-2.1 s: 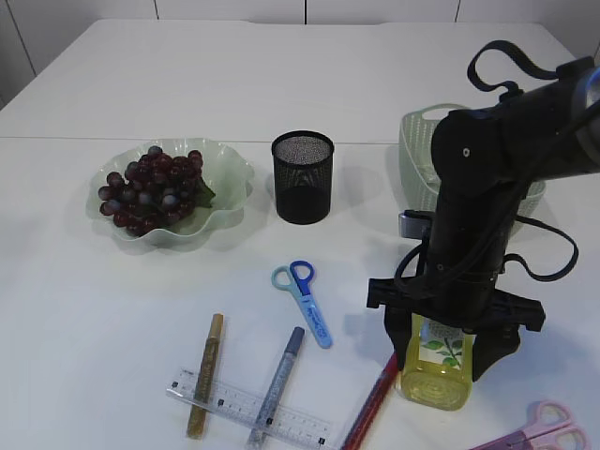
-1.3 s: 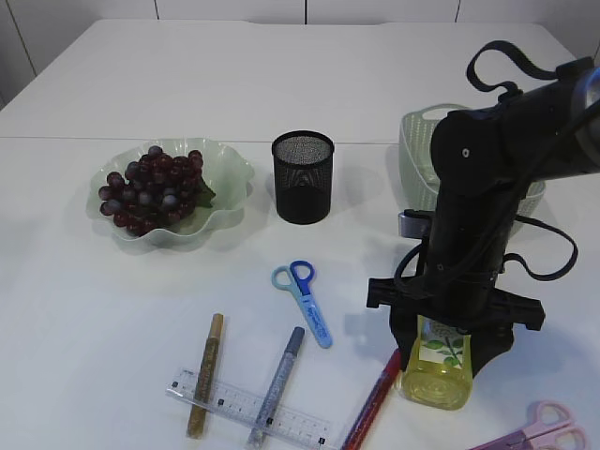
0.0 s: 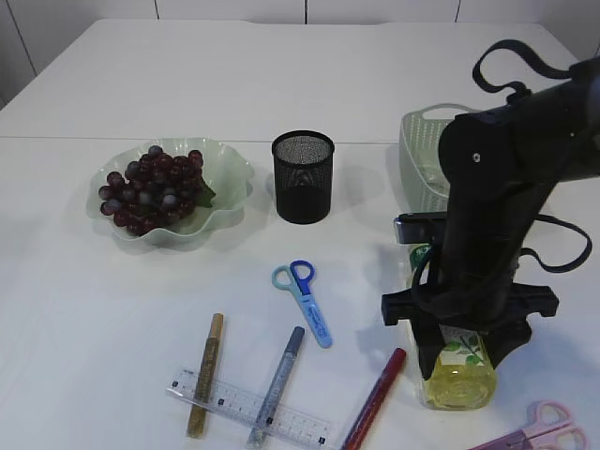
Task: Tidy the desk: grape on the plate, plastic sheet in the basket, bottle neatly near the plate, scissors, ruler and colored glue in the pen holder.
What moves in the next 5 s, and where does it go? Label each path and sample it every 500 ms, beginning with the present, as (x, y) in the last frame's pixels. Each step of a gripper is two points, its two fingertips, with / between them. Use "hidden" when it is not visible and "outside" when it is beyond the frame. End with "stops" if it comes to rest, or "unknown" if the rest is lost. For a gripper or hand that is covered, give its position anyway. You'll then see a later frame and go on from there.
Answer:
bottle of yellow drink: (445, 324) (448, 292) (450, 304) (447, 316) (446, 322) (446, 324) (447, 325) (447, 325) (447, 325) (450, 328) (454, 319)
robot's right gripper: (429, 371)/(479, 367) (437, 331)/(485, 322) (440, 340)/(487, 329) (441, 362)/(486, 350) (436, 362)/(484, 351) (430, 376)/(490, 364) (430, 387)/(489, 376) (433, 386)/(485, 376) (435, 385)/(483, 376) (436, 386)/(484, 377) (446, 380)/(495, 369)

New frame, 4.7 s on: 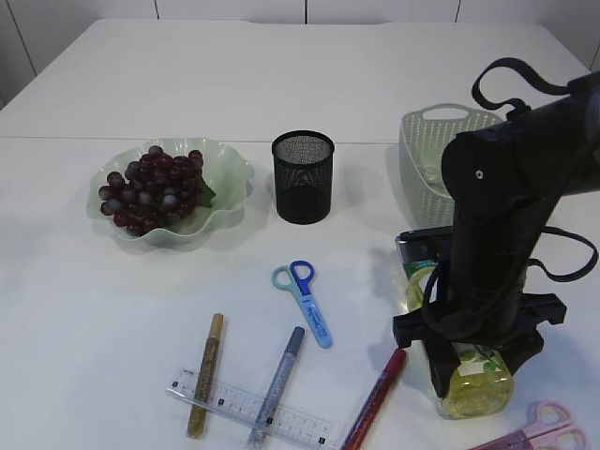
bottle of yellow drink: (454, 332) (454, 308) (441, 251) (382, 210) (323, 169) (274, 139) (267, 144) (279, 96) (308, 81) (310, 87) (311, 94)
robot's left gripper: outside outside outside outside outside outside outside/(11, 140) (24, 173)/(55, 174) (79, 162)/(109, 161) (168, 140)/(195, 130) (202, 132)/(214, 112)
robot's right gripper: (443, 389)/(492, 379) (445, 370)/(493, 358) (433, 322)/(479, 308) (377, 324)/(412, 303) (313, 288)/(338, 257) (291, 260)/(310, 221) (280, 274)/(296, 232) (288, 206)/(296, 176) (300, 187)/(309, 162) (306, 202)/(314, 175) (308, 206)/(315, 179)

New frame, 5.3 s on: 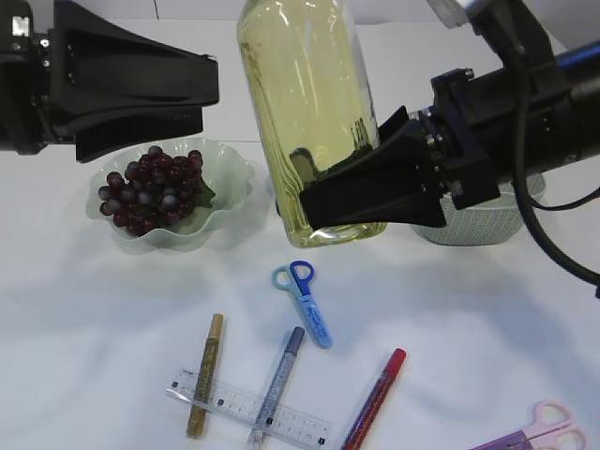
robot's left gripper: (203, 113)/(213, 84) (207, 91)/(220, 67) (248, 120)/(251, 110) (262, 105)/(265, 99) (292, 91)/(298, 85) (298, 97)/(305, 85) (315, 86)/(323, 73) (331, 86)/(343, 78) (338, 80)/(350, 73) stops

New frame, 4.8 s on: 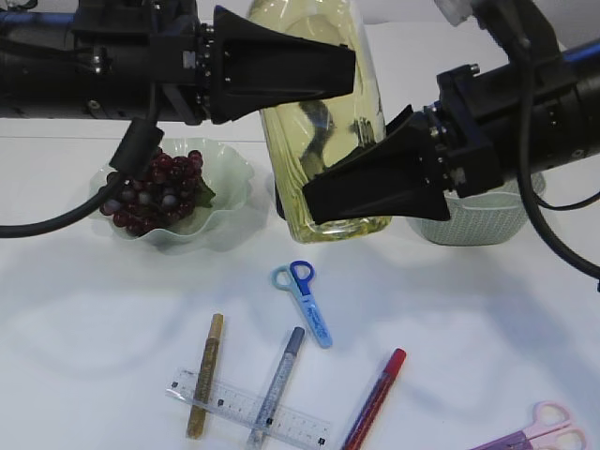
bottle of yellow drink: (319, 94) (320, 107) (318, 119) (311, 122) (303, 123) (286, 114) (263, 104) (245, 105) (234, 117) (212, 148) (191, 178)
robot's left gripper: (340, 78)/(349, 72) (340, 80)/(348, 75) (341, 92)/(348, 91) (333, 84)/(343, 87) (323, 95)/(331, 98) (315, 89)/(322, 89) (294, 76)/(297, 70) (266, 82)/(272, 76) (264, 98)/(270, 96) (250, 138)/(260, 144) (224, 165)/(239, 175)
robot's right gripper: (308, 203)/(318, 181) (300, 190)/(317, 174) (295, 169)/(314, 161) (298, 178)/(321, 177) (279, 212)/(307, 201) (277, 204)/(306, 196) (281, 221)/(310, 209) (290, 256)/(317, 240) (360, 324)/(392, 302) (463, 350)/(510, 324) (511, 351)/(563, 323)

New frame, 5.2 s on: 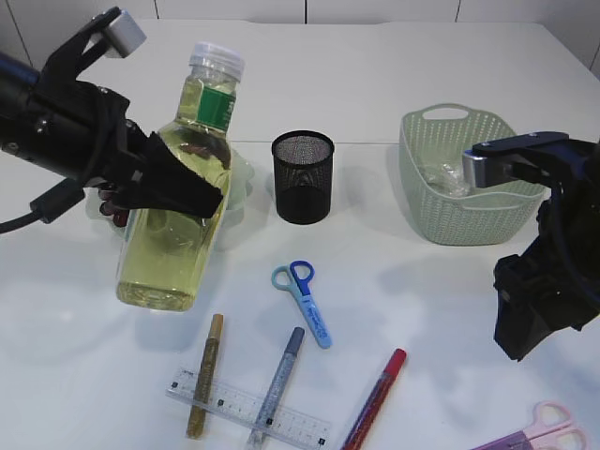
bottle of yellow drink: (182, 190) (139, 224) (99, 239) (31, 226) (0, 195) (4, 194) (8, 193) (14, 194) (21, 199) (28, 202) (45, 236)
robot's left gripper: (203, 186)/(220, 198) (154, 218)/(179, 229) (110, 237)/(145, 240) (26, 226)/(68, 223) outside/(32, 197) outside/(31, 160) outside/(9, 139) outside/(38, 177) (5, 163)/(48, 171) (9, 184)/(51, 190) (36, 227)/(74, 229)
robot's right gripper: (512, 351)/(564, 323) (516, 350)/(568, 321) (518, 350)/(569, 320) (518, 350)/(569, 320) (518, 350)/(569, 320) (522, 349)/(572, 319) (527, 348)/(576, 316) (530, 350)/(574, 314) (532, 351)/(574, 313) (530, 348)/(571, 310) (517, 329)/(558, 292)

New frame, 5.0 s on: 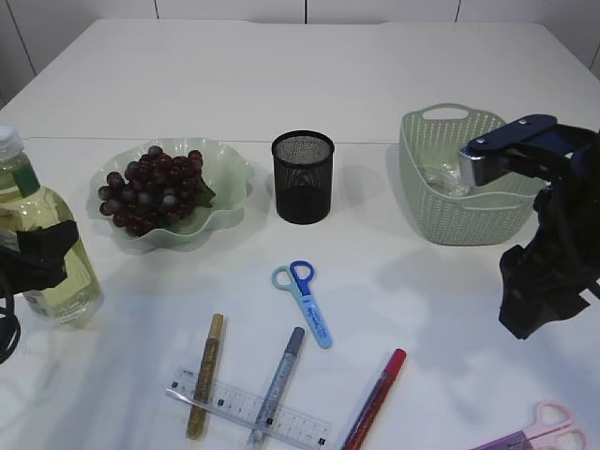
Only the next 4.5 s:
bottle of yellow drink: (45, 236) (56, 229) (65, 223) (69, 225) (72, 225) (77, 226) (82, 228) stops
robot's left gripper: (36, 227)/(74, 229) (42, 207)/(80, 209) (66, 214)/(102, 217) (68, 215)/(104, 218) (70, 215)/(105, 219) (75, 215)/(110, 220) (83, 217)/(118, 223) (80, 216)/(122, 224) (79, 210)/(123, 218) (76, 202)/(122, 211)
robot's right gripper: (517, 329)/(558, 292) (510, 319)/(551, 283) (509, 313)/(550, 275) (508, 311)/(549, 274) stops

